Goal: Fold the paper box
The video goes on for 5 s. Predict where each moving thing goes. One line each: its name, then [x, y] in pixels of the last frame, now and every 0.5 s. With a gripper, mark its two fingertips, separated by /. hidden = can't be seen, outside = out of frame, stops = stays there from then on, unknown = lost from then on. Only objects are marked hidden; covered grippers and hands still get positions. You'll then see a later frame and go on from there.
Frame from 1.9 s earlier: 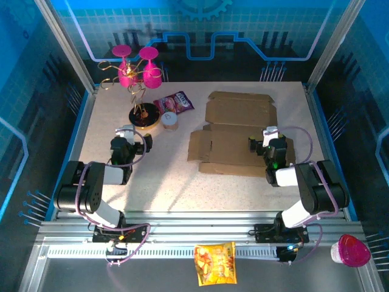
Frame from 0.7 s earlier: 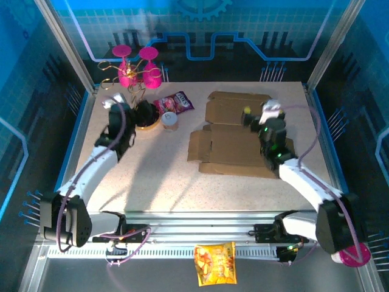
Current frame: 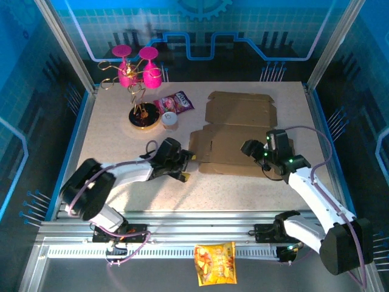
brown cardboard box: [241, 136] [242, 134] [244, 130] [245, 127] [245, 122] [242, 118] [241, 121] [240, 125] [239, 127] stops
robot's left gripper: [189, 174]/[194, 159] [201, 164]/[203, 154] [203, 150]/[203, 150] [205, 143]/[205, 143] [206, 142]/[206, 141] [193, 127]/[196, 114] [160, 102]/[166, 90] [169, 84]/[174, 74] [198, 89]/[204, 79] [202, 97]/[210, 87] [193, 97]/[201, 86]
robot's right gripper: [244, 148]/[256, 157] [244, 150]/[252, 161] [248, 155]/[254, 169] [249, 154]/[250, 170] [245, 146]/[246, 153] [255, 114]/[255, 115] [273, 73]/[273, 74] [238, 88]/[238, 88] [240, 92]/[240, 92] stops

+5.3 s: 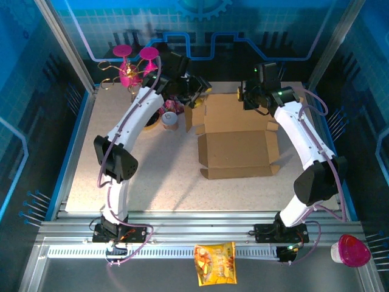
brown cardboard box: [238, 131] [237, 132] [235, 134] [236, 134] [238, 132] [240, 130] [242, 132] [243, 135] [241, 137] [238, 137] [239, 141]
robot's left gripper: [202, 101]/[209, 91] [210, 98]/[211, 98] [207, 103]/[207, 103] [206, 102]/[206, 101] [168, 130]/[169, 129] [183, 141]/[185, 138] [195, 133]/[197, 126] [203, 137]/[206, 131] [191, 150]/[198, 143] [167, 142]/[174, 136] [177, 128]/[180, 126]
robot's right gripper: [239, 93]/[239, 94] [238, 98]/[238, 99] [240, 98]/[239, 104] [236, 100]/[236, 100] [243, 100]/[243, 100] [251, 95]/[250, 96] [253, 97]/[253, 97] [253, 96]/[253, 96] [246, 101]/[246, 101] [237, 103]/[237, 104] [237, 107]/[237, 107]

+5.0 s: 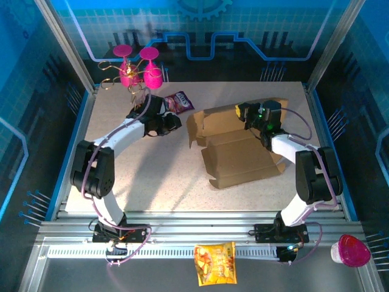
brown cardboard box: [239, 141] [241, 142] [244, 142] [245, 143] [245, 143] [245, 144] [246, 144] [247, 143] [248, 141] [249, 139] [249, 137]
robot's left gripper: [176, 127]/[180, 125] [188, 133]/[194, 131] [193, 135]/[201, 134] [197, 137]/[204, 137] [200, 136]/[208, 137] [201, 136]/[208, 137] [203, 135]/[210, 136] [206, 131]/[209, 132] [205, 131]/[210, 131] [207, 128]/[208, 128] [205, 126]/[211, 126]

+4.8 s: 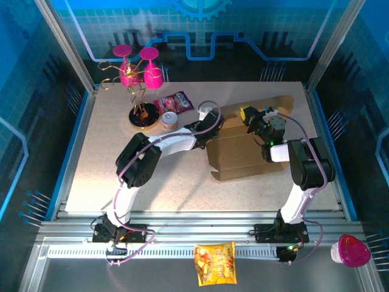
brown cardboard box: [249, 138] [249, 137] [246, 136] [234, 135] [231, 137] [230, 139] [231, 137] [230, 135] [230, 131] [232, 127] [233, 127]
robot's left gripper: [207, 127]/[208, 127] [207, 124]/[210, 124] [206, 123]/[206, 123] [194, 122]/[195, 122] [190, 115]/[191, 115] [191, 118]/[192, 118] [192, 117]/[193, 117] [192, 110]/[192, 110] [189, 105]/[189, 105] stops
robot's right gripper: [241, 108]/[241, 108] [242, 107]/[242, 107] [242, 106]/[241, 108] [254, 91]/[254, 101] [269, 89]/[273, 97] [260, 96]/[265, 103] [259, 97]/[260, 99] [261, 89]/[265, 97] [269, 111]/[276, 119] [267, 117]/[273, 123] [257, 112]/[262, 116]

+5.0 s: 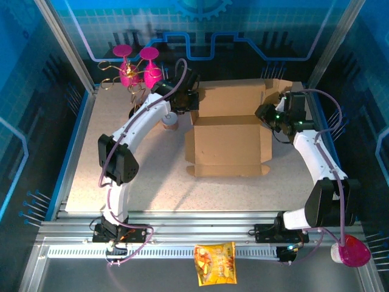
brown cardboard box: [233, 127] [231, 126] [229, 125] [226, 125] [223, 126] [222, 127] [223, 126] [225, 123] [223, 122] [224, 123] [226, 124]
robot's right gripper: [257, 112]/[262, 116] [255, 104]/[261, 109] [300, 81]/[304, 86] [276, 93]/[278, 96] [265, 98]/[268, 100] [259, 101]/[262, 102] [255, 101]/[262, 100] [251, 95]/[260, 94] [253, 93]/[253, 92] [252, 94]/[255, 93] [255, 93]/[256, 93]

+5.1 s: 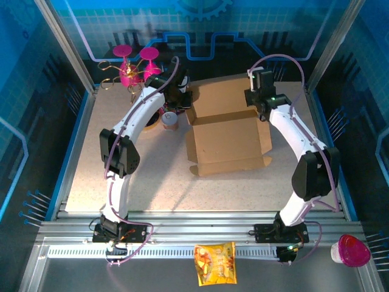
brown cardboard box: [226, 124] [228, 127] [221, 129] [227, 135] [237, 139] [240, 141] [241, 142] [240, 140] [235, 133] [223, 127] [215, 127]
robot's left gripper: [187, 107]/[188, 107] [189, 108]/[190, 108] [184, 106]/[184, 106] [185, 109]/[197, 107] [187, 111]/[197, 106] [194, 158]/[207, 148] [201, 164]/[212, 152] [203, 158]/[207, 155] [199, 138]/[199, 138] [183, 118]/[184, 118] [178, 109]/[178, 109]
robot's right gripper: [256, 92]/[256, 92] [259, 95]/[260, 95] [254, 99]/[255, 99] [260, 108]/[261, 108] [276, 120]/[276, 120] [281, 139]/[281, 140] [279, 143]/[280, 144] [279, 144]/[279, 144] [266, 146]/[274, 153] [250, 127]/[262, 140] [238, 105]/[248, 108]

